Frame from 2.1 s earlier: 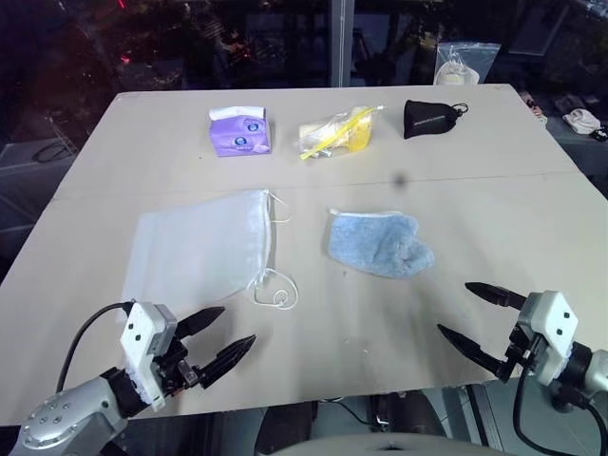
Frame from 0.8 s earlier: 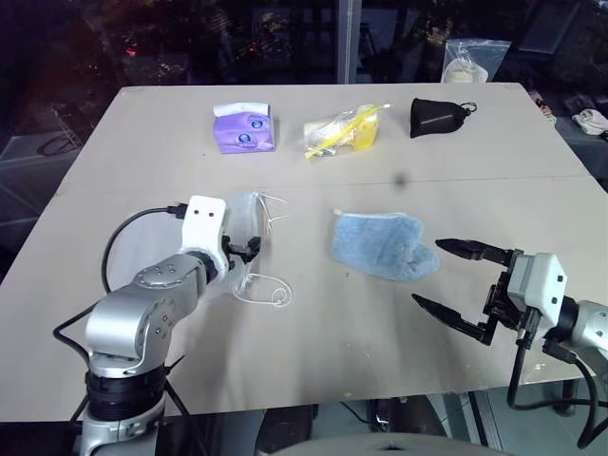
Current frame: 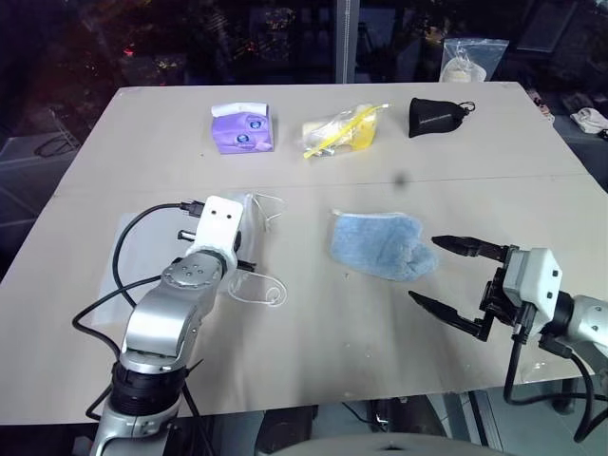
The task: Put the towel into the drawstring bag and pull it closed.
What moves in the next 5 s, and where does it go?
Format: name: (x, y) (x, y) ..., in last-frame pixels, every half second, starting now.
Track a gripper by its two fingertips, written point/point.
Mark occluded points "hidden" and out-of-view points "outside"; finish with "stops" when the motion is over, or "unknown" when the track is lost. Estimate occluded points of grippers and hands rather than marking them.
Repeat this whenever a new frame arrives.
white drawstring bag: (178, 256) (180, 256) (182, 255) (184, 254) (190, 252) (193, 248) (215, 237) (237, 225) (250, 223) stops
blue towel mitt: (378, 244) (378, 244) (378, 244) (378, 244) (378, 244) (378, 245) (376, 247) (374, 248) (382, 249) (393, 248) (398, 244)
left gripper: (229, 234)/(237, 240) (231, 233)/(242, 238) (233, 230)/(248, 235) (236, 230)/(252, 235) (245, 231)/(257, 235) (249, 231)/(253, 234) (266, 219)/(269, 222) (283, 207)/(285, 210) (293, 207)/(294, 209) stops
right gripper: (431, 238)/(408, 291) (428, 236)/(404, 288) (424, 235)/(401, 287) (423, 236)/(398, 287) (423, 237)/(398, 288) (419, 238)/(395, 286) (405, 236)/(384, 272) (391, 233)/(373, 258) (393, 239)/(379, 256) (398, 245)/(391, 254) (403, 245)/(399, 250)

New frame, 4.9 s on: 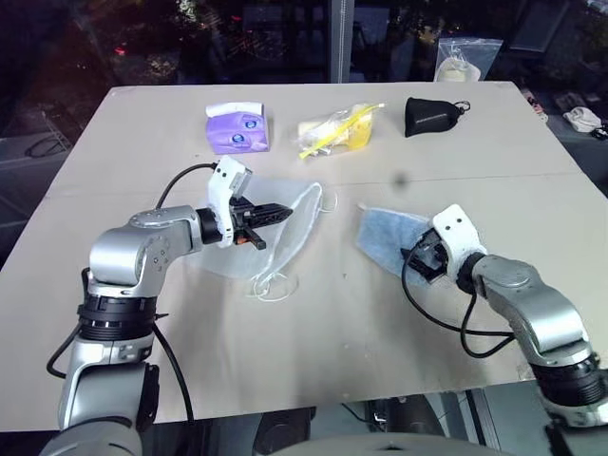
white drawstring bag: (253, 224) (259, 228) (274, 229) (273, 226) (271, 226) (271, 225) (271, 222) (270, 219) (276, 213) (276, 209) (282, 209)
blue towel mitt: (400, 244) (391, 242) (329, 249) (353, 260) (348, 252) (349, 255) (336, 248) (324, 241) (311, 232) (302, 224) (299, 221)
left gripper: (293, 209)/(293, 212) (296, 212)/(296, 215) (312, 219)/(312, 222) (309, 214)/(309, 217) (308, 216)/(308, 219) (309, 221)/(309, 224) (310, 222)/(310, 225) (311, 224)/(311, 227) (323, 226)/(323, 229) (332, 231)/(332, 234) (344, 232)/(344, 235)
right gripper: (404, 244)/(399, 250) (400, 246)/(397, 250) (348, 246)/(341, 253) (370, 259)/(366, 266) (363, 250)/(359, 256) (364, 253)/(360, 257) (348, 244)/(344, 248) (331, 235)/(327, 238) (319, 230)/(316, 233) (314, 222)/(311, 226) (313, 221)/(311, 225)

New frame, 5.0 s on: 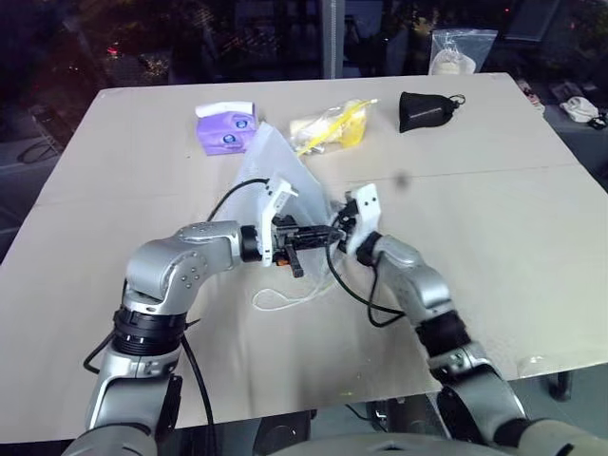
white drawstring bag: (282, 209) (298, 225) (301, 227) (298, 226) (299, 224) (316, 218) (315, 219) (319, 218) (317, 217) (312, 218) (310, 218)
blue towel mitt: (299, 221) (309, 235) (309, 235) (308, 233) (309, 232) (327, 229) (327, 231) (328, 230) (325, 230) (318, 231) (316, 230)
left gripper: (344, 232)/(344, 235) (315, 203)/(315, 205) (331, 221)/(333, 227) (342, 234)/(352, 257) (343, 242)/(343, 245) (351, 233)/(351, 236) (333, 221)/(333, 224) (325, 210)/(326, 214) (317, 210)/(317, 214) (307, 204)/(308, 208) (302, 209)/(304, 218)
right gripper: (313, 221)/(311, 225) (324, 241)/(321, 246) (325, 238)/(322, 243) (325, 233)/(322, 237) (326, 233)/(323, 237) (345, 229)/(342, 235) (340, 222)/(336, 228) (346, 218)/(335, 223) (372, 213)/(356, 235) (393, 215)/(380, 231) (373, 216)/(368, 223)

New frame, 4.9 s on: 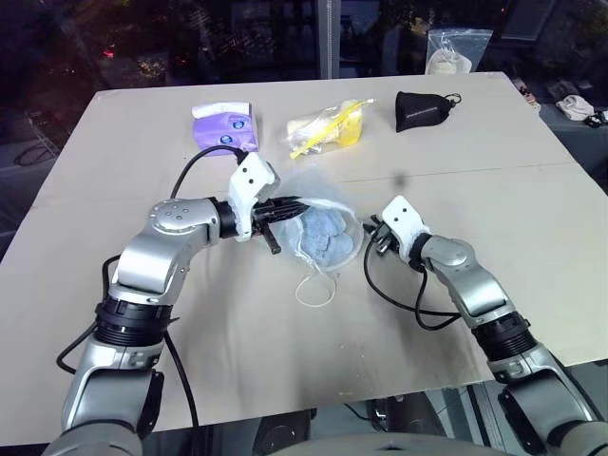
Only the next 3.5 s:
white drawstring bag: (313, 218) (298, 219) (308, 215) (300, 208) (291, 118) (333, 148) (335, 196) (332, 238)
blue towel mitt: (319, 231) (304, 226) (313, 223) (304, 217) (293, 118) (335, 148) (335, 191) (330, 229)
left gripper: (309, 202)/(310, 206) (273, 236)/(279, 267) (313, 274)/(332, 289) (264, 252)/(267, 256) (98, 66)/(101, 70) (122, 78)/(127, 81) (190, 159)/(204, 175) (229, 259)/(251, 288)
right gripper: (371, 217)/(363, 224) (385, 212)/(387, 218) (389, 216)/(391, 220) (409, 194)/(411, 199) (506, 37)/(508, 43) (582, 87)/(583, 93) (516, 175)/(504, 195) (455, 258)/(427, 292)

